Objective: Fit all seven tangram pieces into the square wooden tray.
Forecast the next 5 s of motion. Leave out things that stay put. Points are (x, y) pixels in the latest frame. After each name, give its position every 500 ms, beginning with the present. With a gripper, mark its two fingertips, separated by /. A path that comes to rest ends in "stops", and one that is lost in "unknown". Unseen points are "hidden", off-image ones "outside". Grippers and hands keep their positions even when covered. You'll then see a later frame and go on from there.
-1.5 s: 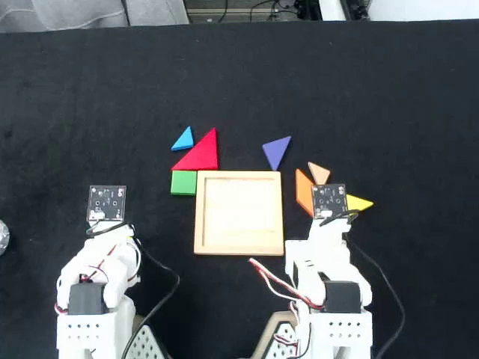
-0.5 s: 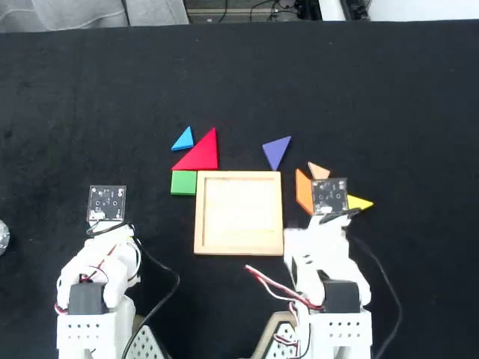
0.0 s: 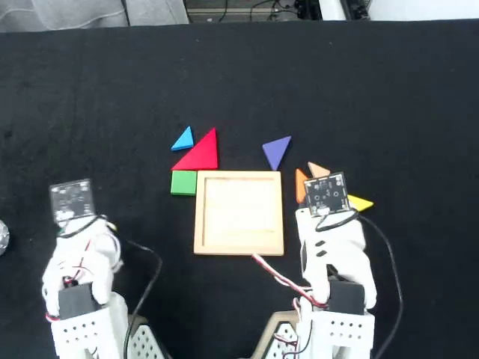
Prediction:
right gripper: (323, 203)/(307, 205) (341, 197)/(323, 200) (359, 191)/(339, 195) (368, 190)/(346, 191) (364, 197)/(341, 190) (360, 204)/(335, 189) (363, 201)/(340, 190) (368, 197)/(347, 192) (373, 192)/(355, 194) (383, 212)/(366, 212) (380, 212)/(366, 226)

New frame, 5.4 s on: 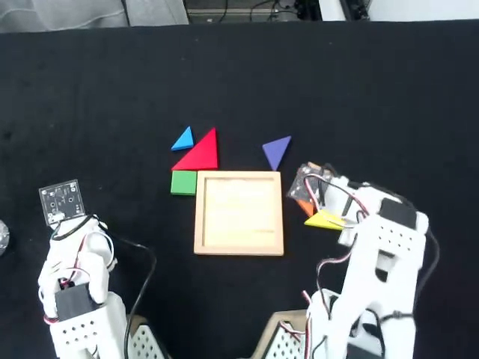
yellow triangle: (340, 217) (340, 217) (340, 217) (340, 217) (340, 217) (340, 217) (342, 207) stops
right gripper: (353, 211)/(343, 238) (352, 201)/(346, 231) (345, 199)/(341, 233) (338, 203)/(334, 240) (344, 194)/(337, 234) (343, 194)/(335, 234) (344, 186)/(339, 221) (340, 186)/(335, 222) (336, 187)/(331, 224) (339, 186)/(333, 223) (342, 186)/(336, 222)

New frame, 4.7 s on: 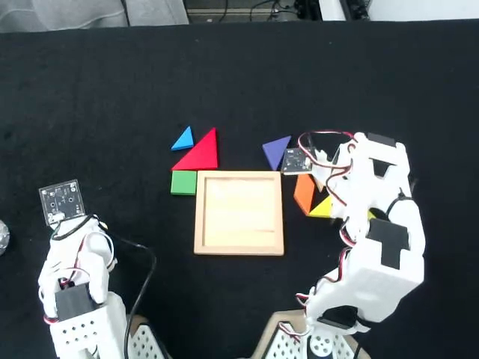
yellow triangle: (342, 207) (343, 208) (344, 209) (327, 205) (292, 202) (248, 209) (238, 225) (238, 228) (240, 220) (242, 213) (245, 225)
right gripper: (341, 186)/(335, 223) (342, 187)/(337, 222) (344, 187)/(339, 221) (328, 182)/(324, 219) (294, 179)/(290, 219) (248, 187)/(244, 227) (236, 202)/(231, 240) (236, 205)/(231, 243) (237, 199)/(231, 239) (240, 192)/(235, 232) (243, 203)/(239, 242)

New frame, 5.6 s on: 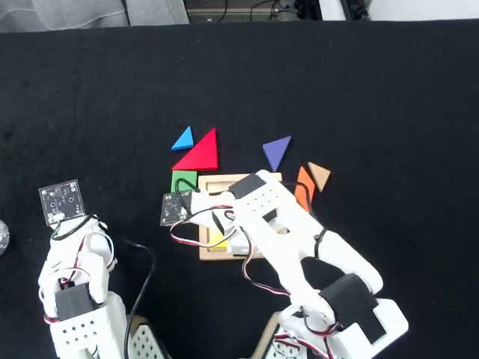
yellow triangle: (242, 236) (242, 238) (243, 239) (245, 238) (245, 238) (245, 238) (245, 238) (245, 238) (245, 238) (248, 242) (249, 245)
red triangle: (201, 155) (201, 155) (201, 155) (201, 155) (201, 155) (201, 155) (201, 155) (201, 155) (201, 155) (197, 161) (194, 165)
left gripper: (87, 231)/(96, 228) (87, 231)/(96, 228) (87, 231)/(96, 228) (87, 231)/(96, 228) (100, 203)/(115, 202) (148, 191)/(168, 201) (176, 166)/(194, 183) (201, 151)/(223, 174) (197, 145)/(220, 167) (194, 149)/(216, 177) (191, 154)/(212, 187)
right gripper: (238, 213)/(235, 254) (237, 200)/(222, 226) (231, 215)/(216, 243) (249, 197)/(232, 223) (301, 175)/(281, 179) (313, 176)/(294, 178) (314, 178)/(294, 180) stops

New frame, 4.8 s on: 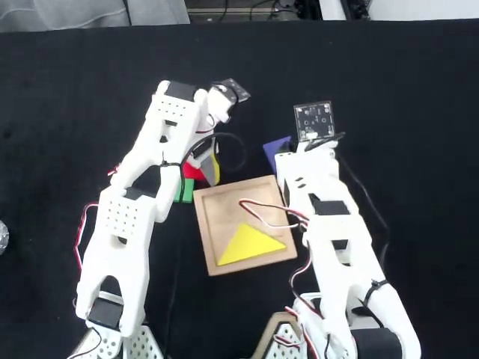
red triangle: (195, 165) (194, 165) (204, 156) (208, 153) (208, 154) (212, 152) (212, 152) (213, 152) (215, 150) stops
left gripper: (192, 153)/(213, 186) (190, 154)/(211, 187) (195, 152)/(209, 176) (202, 147)/(244, 168) (201, 148)/(239, 168) (203, 147)/(242, 162) (204, 148)/(244, 161) (206, 148)/(238, 160) (209, 148)/(239, 156) (209, 147)/(249, 153) (209, 147)/(240, 153)

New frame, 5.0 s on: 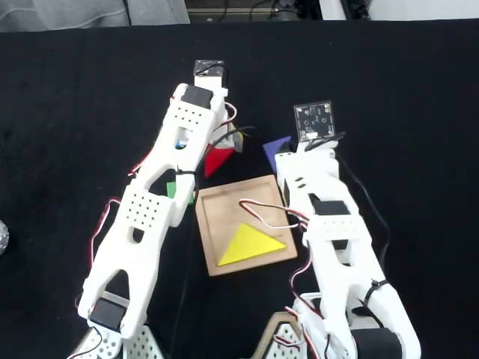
left gripper: (209, 147)/(240, 153) (212, 141)/(246, 149) (212, 143)/(249, 151) (212, 147)/(250, 154) (211, 150)/(250, 157) (211, 151)/(244, 158) (210, 151)/(242, 158) (210, 151)/(237, 159) (214, 144)/(240, 153) (212, 147)/(239, 157) (209, 149)/(237, 160)

